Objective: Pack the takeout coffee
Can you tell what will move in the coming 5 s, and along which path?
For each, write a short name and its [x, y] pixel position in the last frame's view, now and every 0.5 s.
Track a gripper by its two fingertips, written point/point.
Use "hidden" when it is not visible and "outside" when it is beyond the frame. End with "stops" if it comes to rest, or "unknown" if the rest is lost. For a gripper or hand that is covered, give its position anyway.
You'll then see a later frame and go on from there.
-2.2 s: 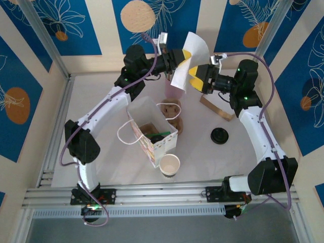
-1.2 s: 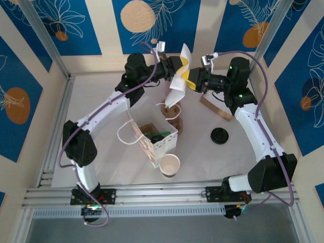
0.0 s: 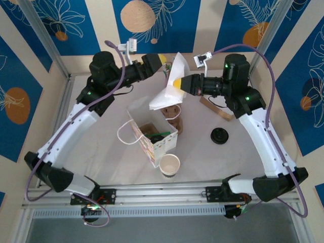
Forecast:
white napkin: [173, 86] [163, 92] [153, 97] [145, 103] [144, 107] [143, 110] [143, 114] [144, 118] [144, 121] [145, 125] [146, 128]
robot's left gripper: [158, 64]/[165, 58] [131, 78]/[143, 74] [122, 93]/[134, 89] [119, 94]/[132, 89] [118, 97]/[131, 91] [112, 100]/[127, 95] [112, 101]/[126, 95] [111, 102]/[126, 96] [110, 105]/[125, 98] [106, 107]/[121, 100] [105, 108]/[121, 100]
robot's right gripper: [174, 84]/[174, 84] [160, 97]/[161, 96] [145, 110]/[145, 110] [141, 111]/[141, 111] [145, 103]/[145, 103] [132, 115]/[132, 114] [142, 115]/[142, 114] [140, 122]/[140, 122] [141, 121]/[142, 120] [138, 122]/[139, 121] [137, 123]/[137, 123]

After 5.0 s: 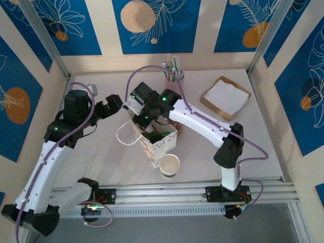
white napkin: [146, 128] [142, 128] [141, 126] [141, 123] [141, 122] [142, 121] [143, 121] [145, 121] [147, 121] [160, 121] [178, 123]
patterned paper bag: [151, 132] [147, 128] [147, 127] [148, 127] [147, 127] [147, 127] [147, 127] [146, 126] [146, 126] [161, 127] [177, 128]
open paper cup: [170, 166] [170, 166] [170, 166] [170, 166] [170, 166] [170, 166] [170, 166] [170, 166] [170, 166] [171, 166] [176, 166]
brown pulp cup carrier: [172, 117] [172, 117] [172, 117] [172, 117] [172, 117] [172, 117] [172, 117] [172, 117] [172, 117] [177, 117] [193, 114]
coffee cup with black lid: [157, 142] [155, 138] [155, 137] [155, 137] [155, 137] [155, 137] [154, 137] [150, 138] [147, 138] [158, 140] [178, 141]
robot's left gripper: [105, 108]/[120, 100] [111, 103]/[125, 97] [112, 103]/[126, 97] [111, 103]/[125, 97] [105, 108]/[118, 102] [104, 127]/[112, 123] [119, 130]/[125, 126] [126, 118]/[131, 114] [128, 110]/[134, 106] [114, 110]/[122, 104] [107, 114]/[116, 107]
robot's right gripper: [137, 123]/[137, 123] [139, 130]/[139, 130] [137, 128]/[141, 123] [134, 123]/[144, 113] [137, 111]/[149, 102] [176, 99]/[183, 98] [173, 109]/[179, 109] [161, 119]/[167, 119] [158, 126]/[164, 126] [183, 115]/[190, 116] [190, 115]/[198, 117]

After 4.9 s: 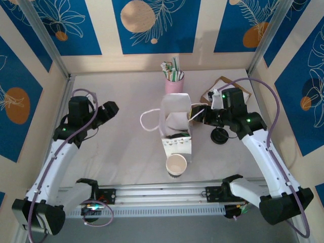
robot's left gripper: [106, 114]/[116, 107] [109, 115]/[119, 108] [127, 112]/[137, 107] [139, 110]/[151, 108] [141, 108]/[153, 107] [138, 108]/[151, 107] [115, 105]/[133, 101] [94, 115]/[114, 112] [90, 116]/[109, 115] [91, 117]/[109, 116] [95, 117]/[113, 117]
robot's right gripper: [191, 114]/[198, 116] [190, 120]/[201, 122] [196, 126]/[208, 128] [196, 128]/[215, 130] [202, 129]/[222, 132] [206, 132]/[226, 136] [218, 119]/[236, 128] [221, 112]/[237, 120] [220, 110]/[236, 115] [212, 110]/[229, 113] [207, 113]/[224, 113]

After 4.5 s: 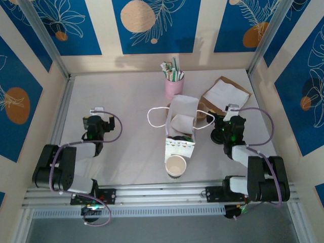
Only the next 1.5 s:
robot's right gripper: [212, 111]/[229, 113] [207, 113]/[224, 113] [205, 110]/[222, 109] [205, 112]/[221, 111]

